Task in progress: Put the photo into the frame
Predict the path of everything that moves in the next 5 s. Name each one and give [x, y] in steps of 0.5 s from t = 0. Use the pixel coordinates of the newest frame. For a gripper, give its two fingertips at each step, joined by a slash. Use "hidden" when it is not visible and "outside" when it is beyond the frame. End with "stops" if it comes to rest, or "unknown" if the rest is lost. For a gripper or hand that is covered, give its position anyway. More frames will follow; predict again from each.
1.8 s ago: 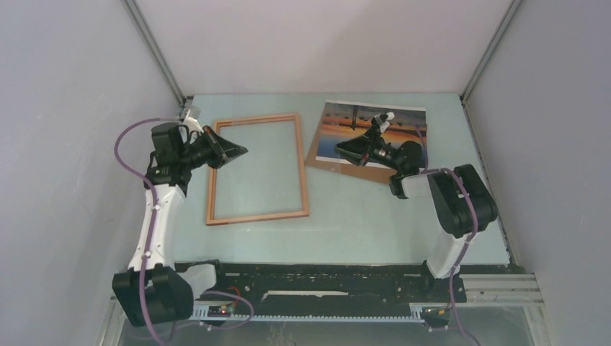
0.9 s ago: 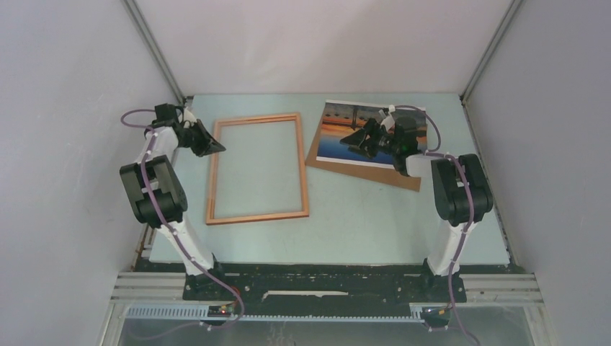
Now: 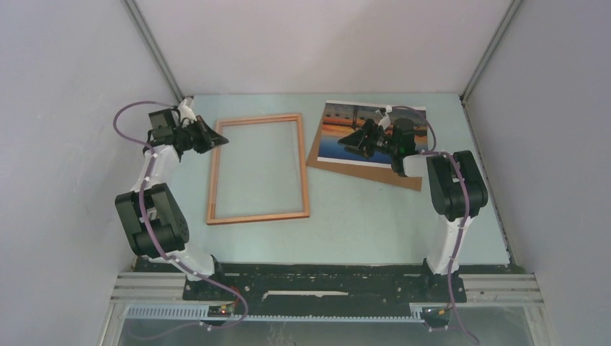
clear glazing sheet: [257, 164] [258, 166] [256, 163] [256, 157] [258, 154] [261, 152] [261, 152] [261, 152] [259, 153] [256, 155] [254, 158]
robot's left gripper: [227, 140]/[227, 140] [231, 145]/[231, 145] [230, 137]/[230, 137] [234, 122]/[234, 122] [237, 115]/[237, 115] [243, 112]/[243, 112] [243, 111]/[243, 111] [243, 111]/[243, 111] [240, 120]/[240, 120] [234, 126]/[234, 126] [227, 131]/[227, 131]
robot's right gripper: [339, 141]/[344, 148] [329, 142]/[335, 148] [324, 146]/[331, 152] [322, 147]/[328, 153] [321, 145]/[327, 152] [306, 149]/[311, 157] [300, 148]/[304, 157] [299, 146]/[301, 154] [299, 146]/[301, 153] [296, 143]/[299, 150] [291, 149]/[295, 155]

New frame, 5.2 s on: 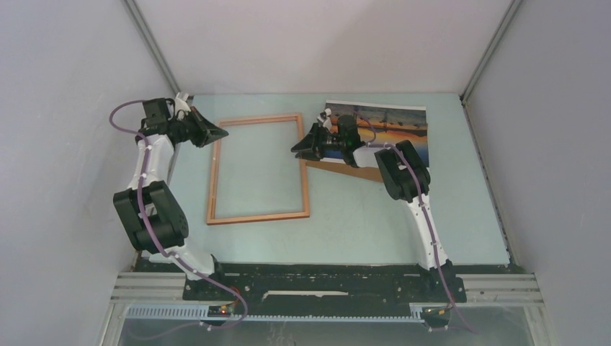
robot's left gripper: [227, 133]/[227, 133] [226, 134]/[226, 134] [226, 139]/[226, 139] [222, 142]/[222, 142] [223, 140]/[223, 140] [224, 133]/[224, 133] [229, 137]/[229, 137] [229, 138]/[229, 138] [231, 139]/[231, 139] [234, 143]/[234, 143] [234, 147]/[234, 147]

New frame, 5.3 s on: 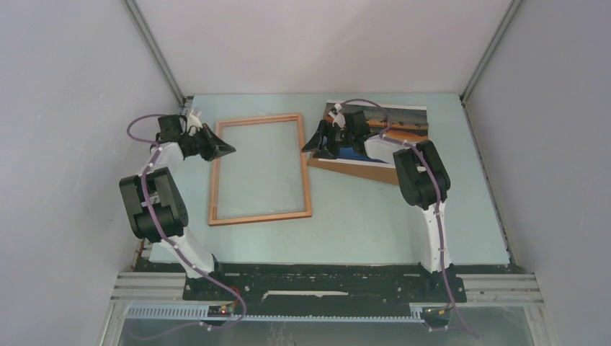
robot's left gripper: [235, 149]/[235, 149] [235, 147]/[235, 147] [237, 145]/[237, 145] [238, 145]/[238, 145] [239, 147]/[239, 146] [239, 142]/[239, 142] [241, 137]/[241, 137] stops
robot's right gripper: [304, 150]/[313, 156] [310, 149]/[319, 155] [309, 147]/[318, 153] [308, 149]/[316, 155] [304, 154]/[313, 160] [304, 154]/[313, 160] [303, 152]/[312, 158] [306, 125]/[313, 132] [298, 133]/[304, 141] [294, 137]/[300, 144] [294, 143]/[298, 149]

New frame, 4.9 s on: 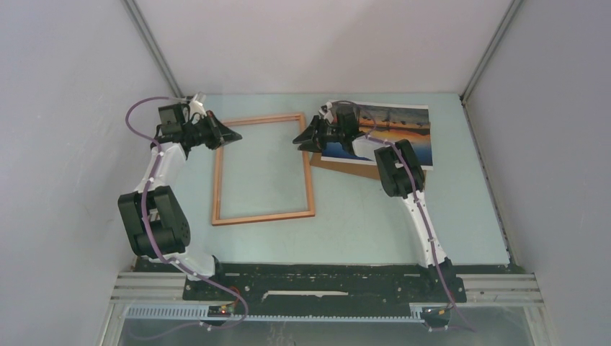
robot's right gripper: [294, 142]/[298, 148] [297, 143]/[300, 149] [294, 129]/[299, 135] [294, 128]/[301, 135] [291, 129]/[298, 135] [291, 129]/[295, 134] [294, 130]/[296, 136] [289, 131]/[296, 139] [290, 131]/[296, 139] [288, 135]/[294, 143] [290, 137]/[295, 144]

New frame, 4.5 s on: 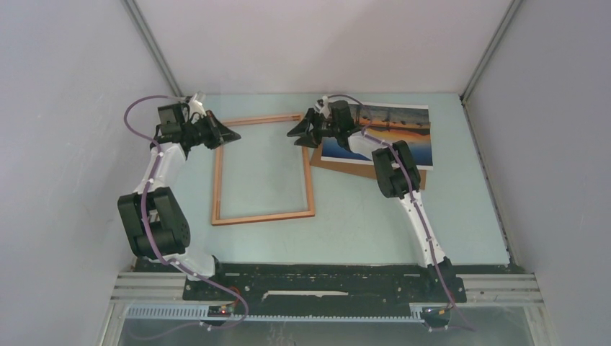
robot's left gripper: [240, 136]/[240, 136] [238, 136]/[238, 136] [236, 137]/[236, 137] [235, 138]/[235, 138] [233, 140]/[233, 140] [232, 143]/[232, 143] [232, 145]/[232, 145] [232, 143]/[232, 143] [235, 143]/[235, 143] stops
robot's right gripper: [288, 135]/[294, 143] [290, 137]/[295, 144] [293, 132]/[297, 138] [293, 129]/[297, 136] [292, 123]/[297, 130] [289, 127]/[294, 133] [288, 135]/[293, 142] [289, 134]/[294, 141] [292, 135]/[296, 142] stops

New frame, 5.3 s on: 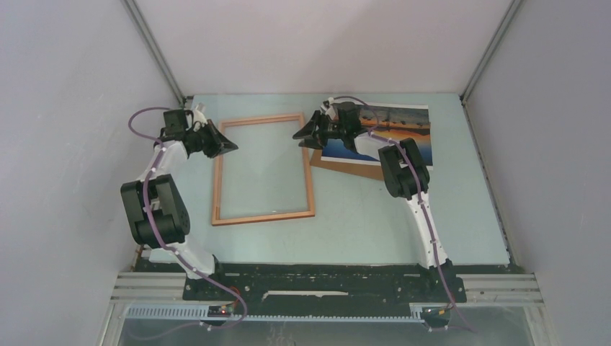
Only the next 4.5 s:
robot's left gripper: [237, 147]/[237, 147] [238, 150]/[238, 150] [240, 155]/[240, 155] [240, 155]/[240, 155] [241, 157]/[241, 157] [244, 154]/[244, 154] [245, 150]/[245, 150] [246, 148]/[246, 148] [247, 144]/[247, 144] [249, 143]/[249, 143]
robot's right gripper: [294, 137]/[299, 144] [295, 139]/[300, 146] [296, 139]/[301, 147] [297, 140]/[303, 147] [299, 140]/[307, 148] [301, 140]/[310, 147] [311, 133]/[320, 139] [309, 135]/[318, 139] stops

